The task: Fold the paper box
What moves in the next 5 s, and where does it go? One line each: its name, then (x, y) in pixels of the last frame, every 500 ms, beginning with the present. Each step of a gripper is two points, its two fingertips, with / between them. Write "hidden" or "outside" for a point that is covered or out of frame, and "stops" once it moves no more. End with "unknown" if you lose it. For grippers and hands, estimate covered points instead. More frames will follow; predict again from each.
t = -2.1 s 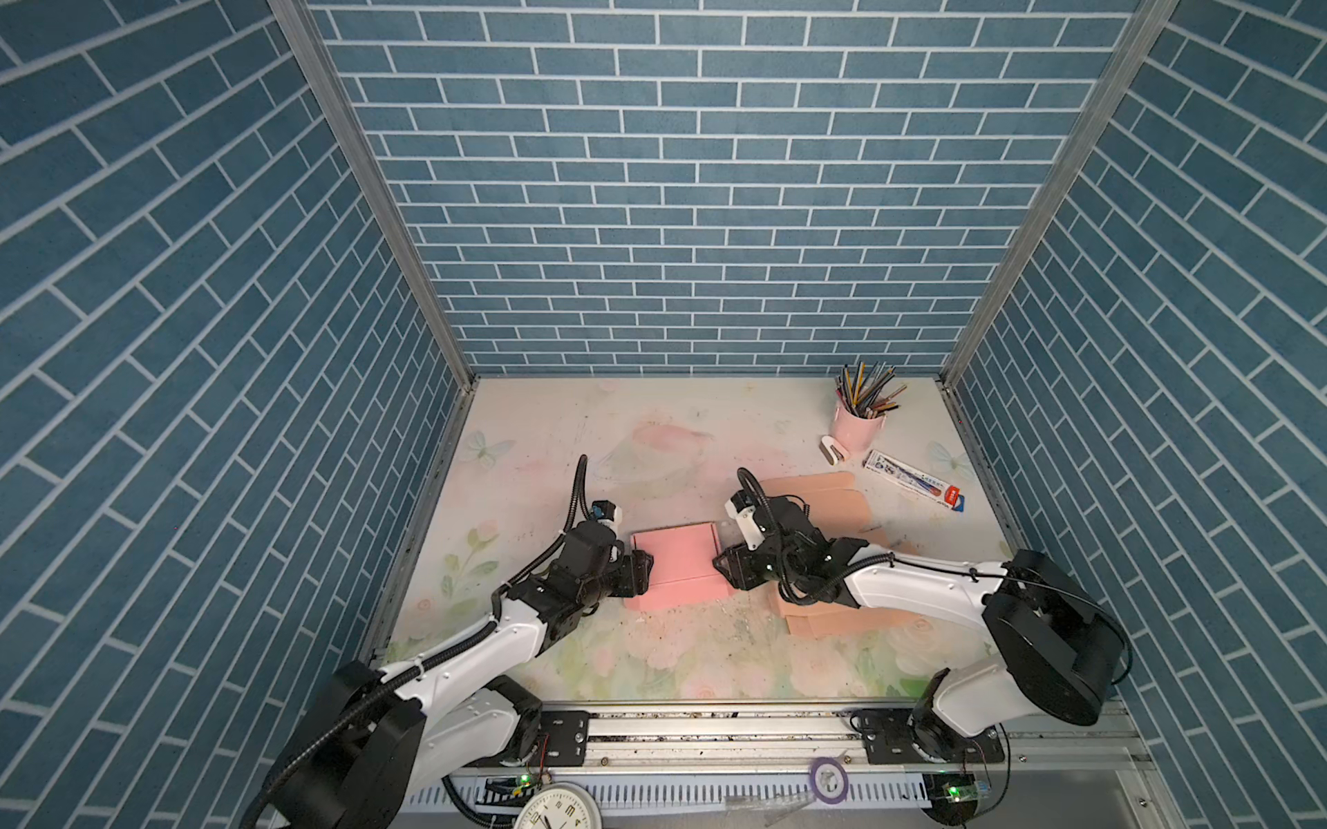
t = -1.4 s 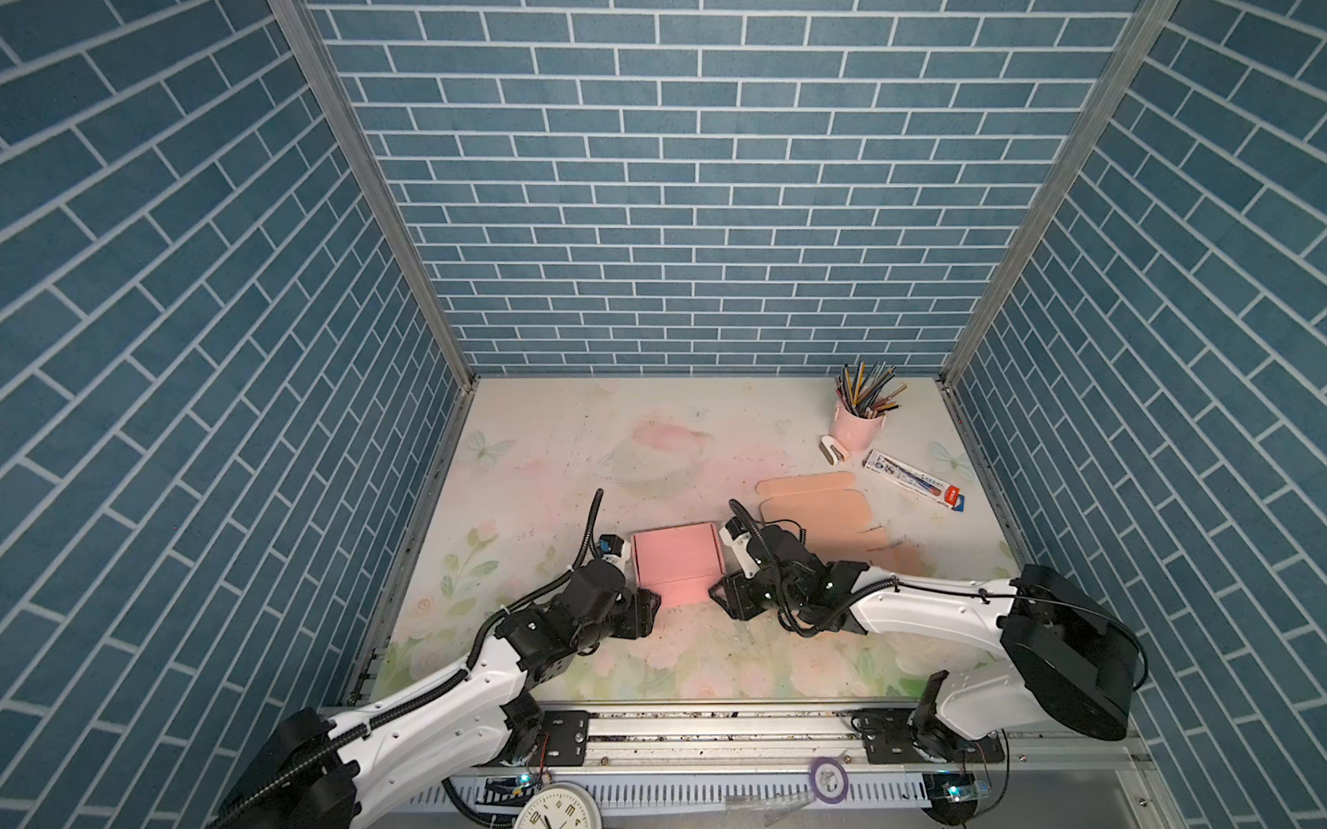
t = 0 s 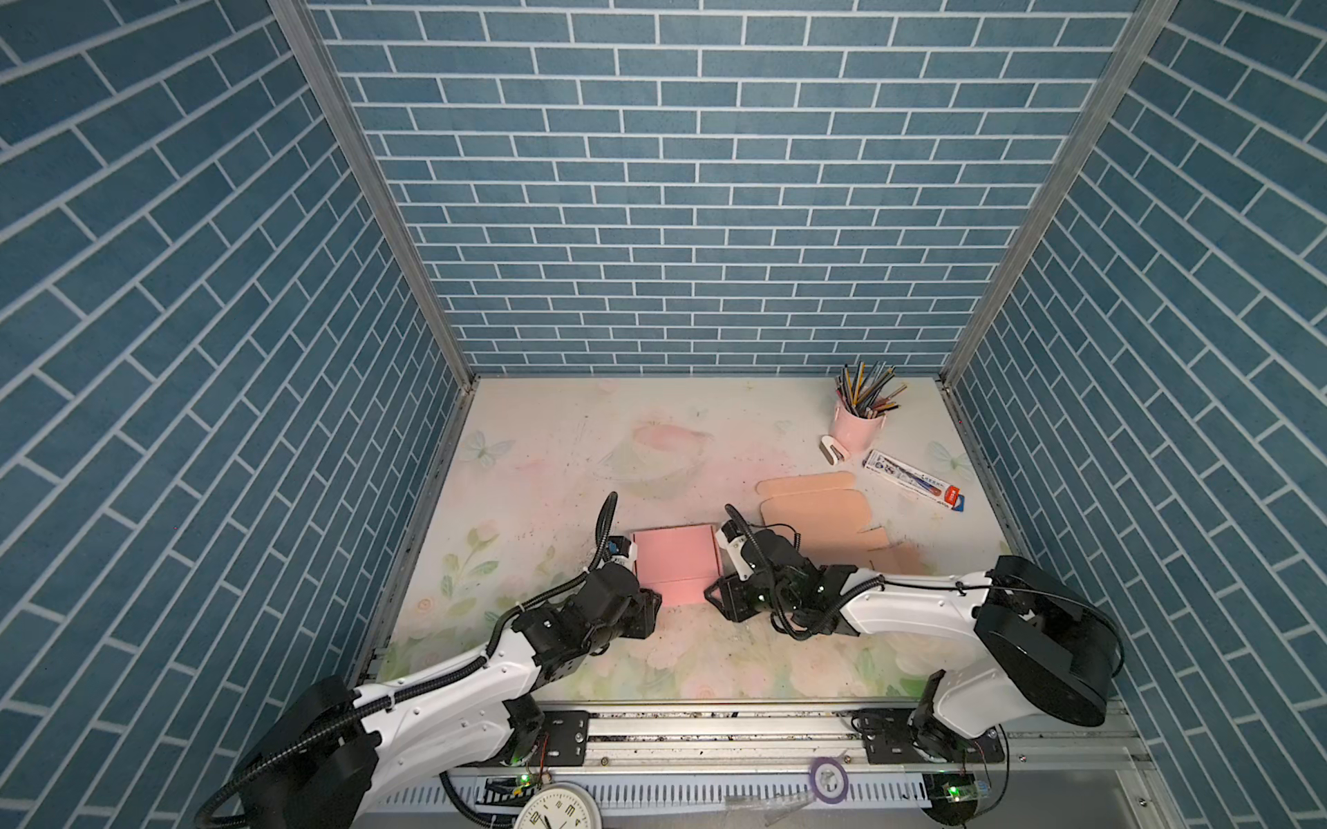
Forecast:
robot's left gripper: (637, 598)/(660, 600) (632, 599)/(652, 600) (612, 564)/(647, 563) (620, 546)/(652, 545) (624, 549)/(651, 547) (613, 545)/(643, 543) (624, 507)/(655, 504) (635, 518)/(665, 515) (638, 536)/(666, 534) (641, 541)/(669, 539) (642, 546)/(671, 543)
robot's right gripper: (706, 595)/(722, 588) (707, 597)/(723, 590) (706, 591)/(722, 584) (707, 591)/(723, 585) (708, 584)/(723, 578) (717, 568)/(733, 563) (722, 553)/(734, 549) (708, 569)/(717, 566) stops

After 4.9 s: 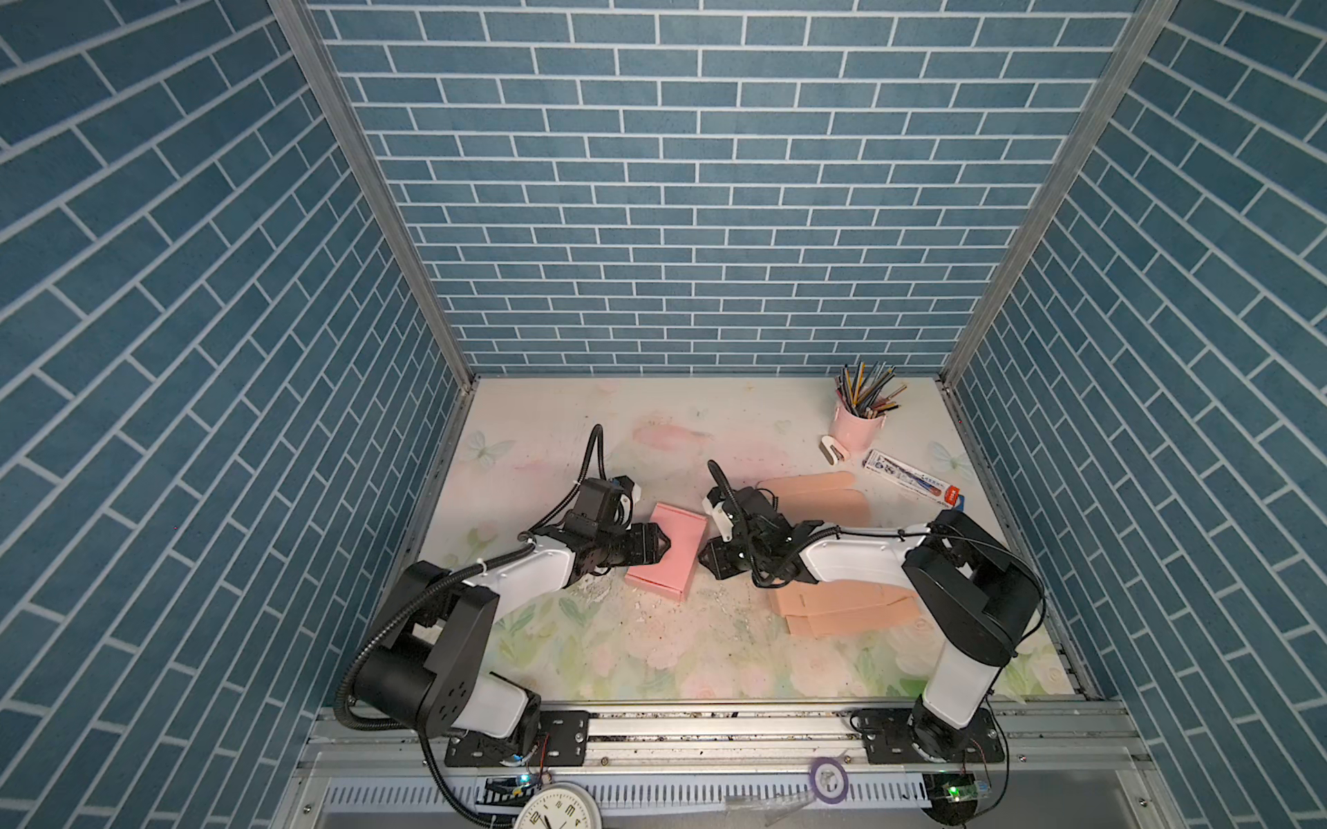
robot's left gripper: (642, 547)/(670, 544) (635, 563)/(666, 560) (644, 574)/(673, 572) (644, 574)/(674, 572) (631, 558)/(663, 553) (639, 531)/(670, 525) (650, 527)/(679, 521) (655, 526)/(684, 520) (634, 522)/(665, 516) (636, 557)/(670, 556) (657, 604)/(691, 605)
robot's right gripper: (699, 559)/(708, 556) (711, 582)/(720, 578) (701, 592)/(710, 588) (701, 593)/(710, 589) (719, 567)/(727, 564) (716, 531)/(722, 530) (707, 529)/(712, 528) (708, 528)/(714, 527) (716, 531)/(730, 528) (693, 492)/(714, 489) (677, 493)/(696, 490)

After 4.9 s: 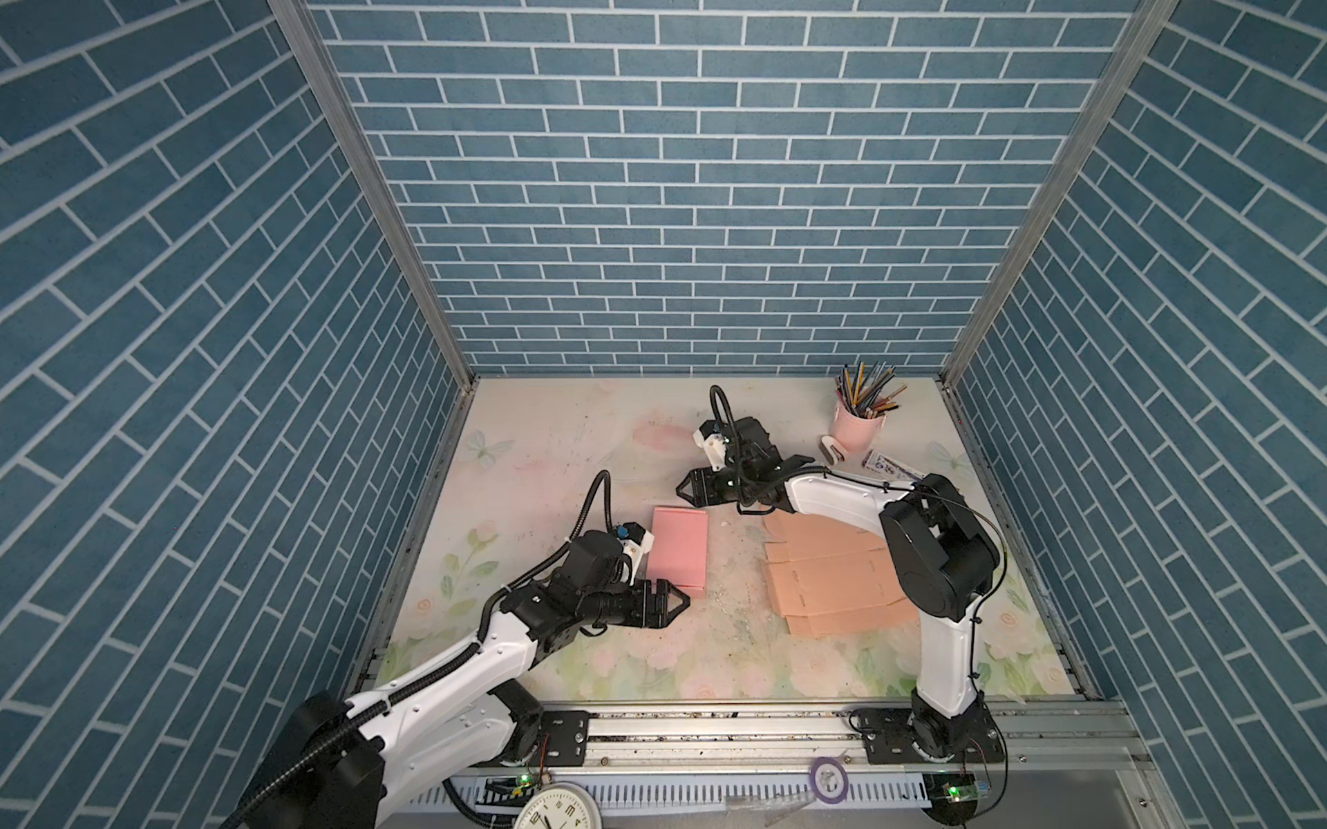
pink paper box: (678, 549) (678, 549) (674, 541) (676, 526) (672, 499) (674, 478) (676, 464) stops
robot's left gripper: (655, 600)/(689, 602) (663, 597)/(697, 597) (654, 580)/(683, 577) (643, 551)/(669, 545) (634, 512)/(660, 505) (638, 487)/(663, 480) (641, 471)/(665, 464) (641, 461)/(665, 454) (628, 462)/(661, 450) (625, 474)/(659, 463) (633, 504)/(667, 496)
robot's right gripper: (678, 490)/(698, 487) (676, 500)/(692, 497) (687, 513)/(699, 511) (695, 515)/(708, 513) (690, 494)/(704, 493) (692, 474)/(706, 473) (695, 464)/(709, 465) (694, 460)/(710, 461) (692, 462)/(720, 463) (714, 462)/(745, 458) (733, 543)/(766, 533)

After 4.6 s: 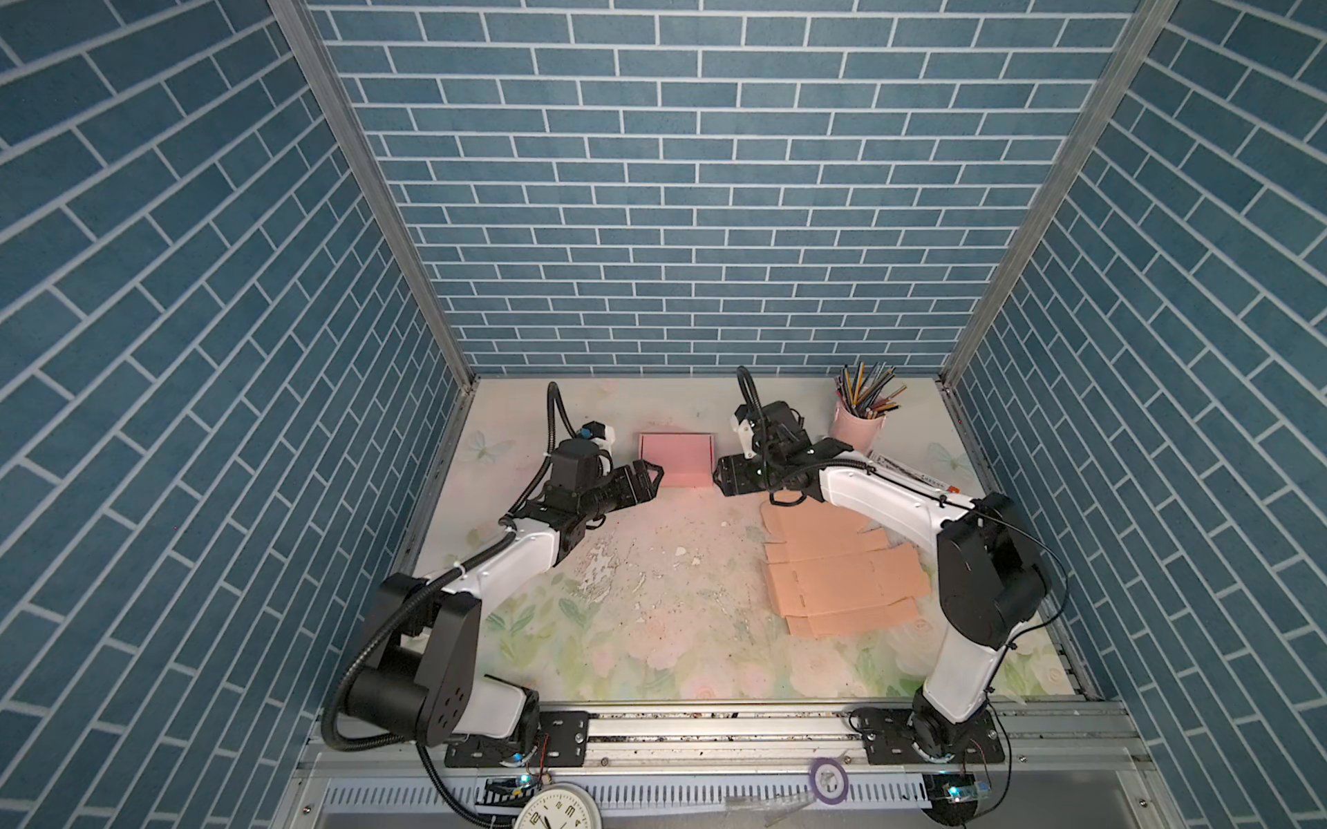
peach flat cardboard box blank: (836, 555) (836, 555) (836, 555) (836, 555) (833, 558) (820, 566) (783, 573) (734, 574) (700, 572) stops
robot's left gripper: (628, 480)/(662, 470) (634, 506)/(668, 499) (640, 507)/(673, 504) (652, 514)/(686, 513) (651, 514)/(686, 513) (647, 512)/(681, 508) (618, 489)/(650, 479) (605, 490)/(638, 477) (600, 490)/(634, 478) (605, 492)/(641, 482) (642, 509)/(678, 506)
robot's right gripper: (714, 477)/(746, 472) (738, 552)/(769, 544) (758, 587)/(787, 581) (769, 592)/(785, 589) (776, 596)/(782, 595) (774, 609)/(775, 608) (757, 621)/(757, 621) (721, 631)/(722, 630) (710, 631)/(711, 629) (707, 630)/(716, 613) (720, 588)/(742, 578)

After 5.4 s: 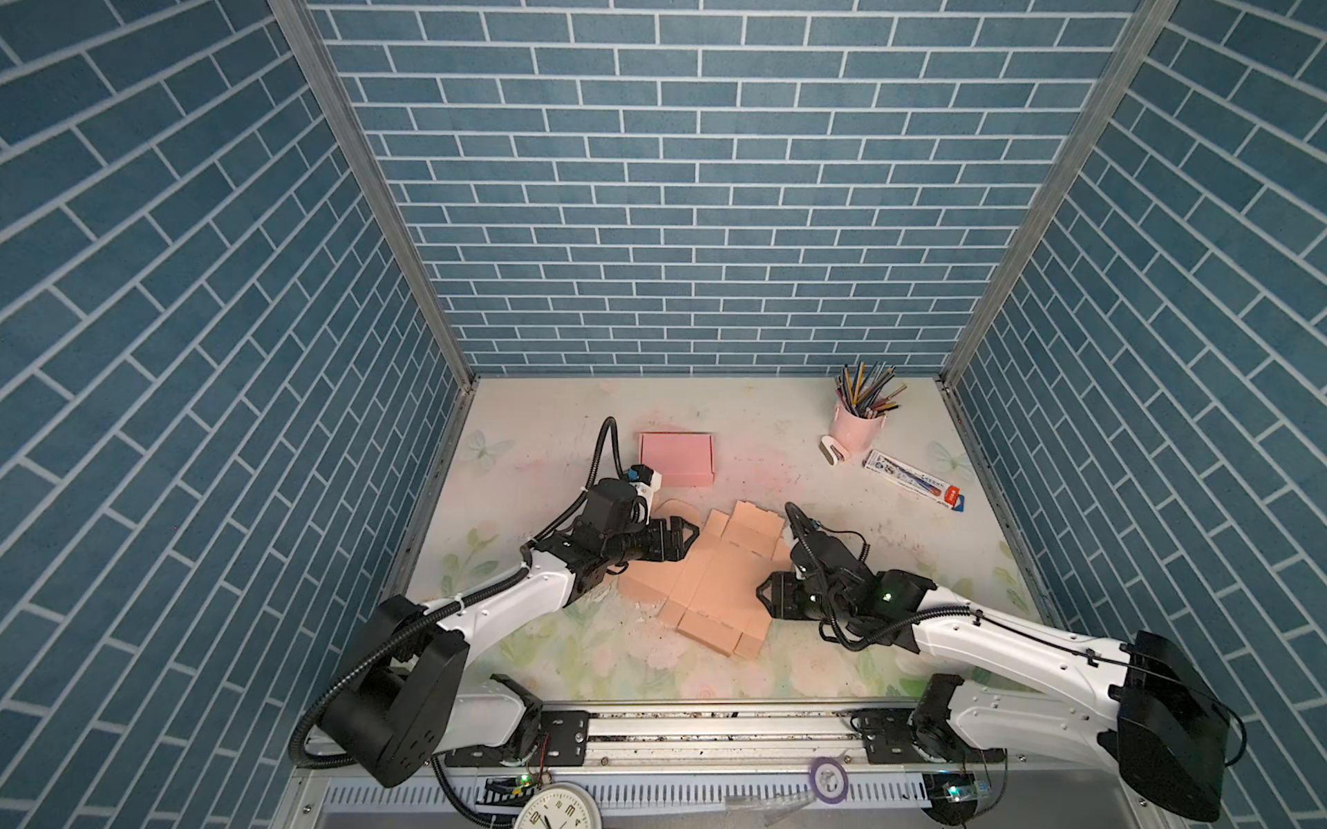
robot's left gripper: (662, 530)/(698, 532) (665, 552)/(699, 555) (667, 570)/(700, 574) (679, 585)/(711, 591) (692, 595)/(723, 601) (700, 597)/(731, 603) (699, 599)/(730, 605) (680, 595)/(712, 598) (681, 590)/(711, 594) (690, 578)/(709, 580) (719, 519)/(719, 519)
robot's right gripper: (759, 591)/(781, 593) (778, 596)/(798, 602) (777, 592)/(794, 598) (769, 575)/(784, 581) (772, 564)/(785, 571) (774, 570)/(785, 577) (779, 575)/(780, 576) (777, 566)/(778, 566) (779, 579)/(782, 579) (774, 557)/(775, 557) (775, 569)/(775, 569)

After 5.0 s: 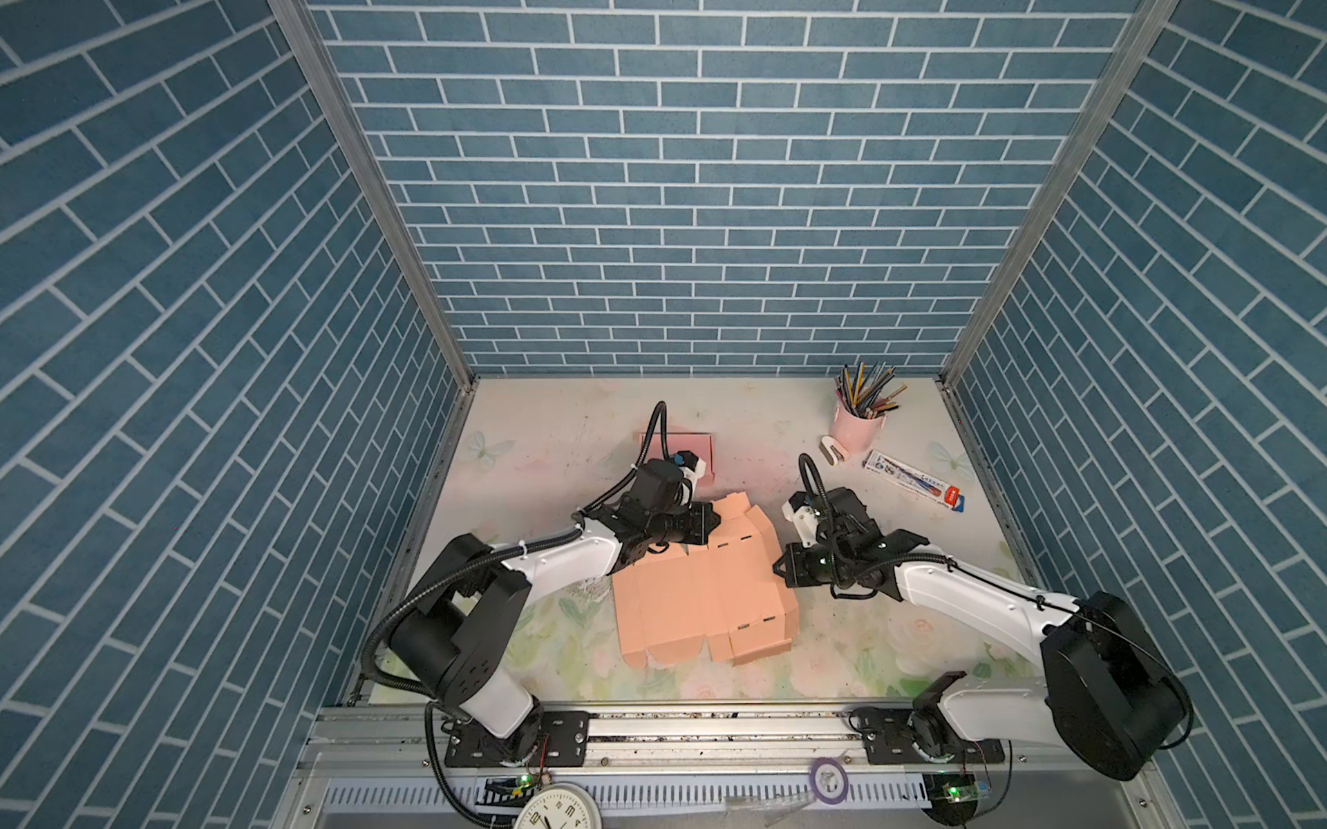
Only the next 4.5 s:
robot's left gripper: (719, 519)/(719, 519) (732, 506)/(732, 506) (744, 498)/(744, 498) (747, 504)/(748, 504) (747, 522)/(748, 523) (728, 531)/(730, 532) (682, 521)/(706, 523) (691, 532)/(713, 534) (701, 542)/(720, 545) (700, 551)/(719, 553)

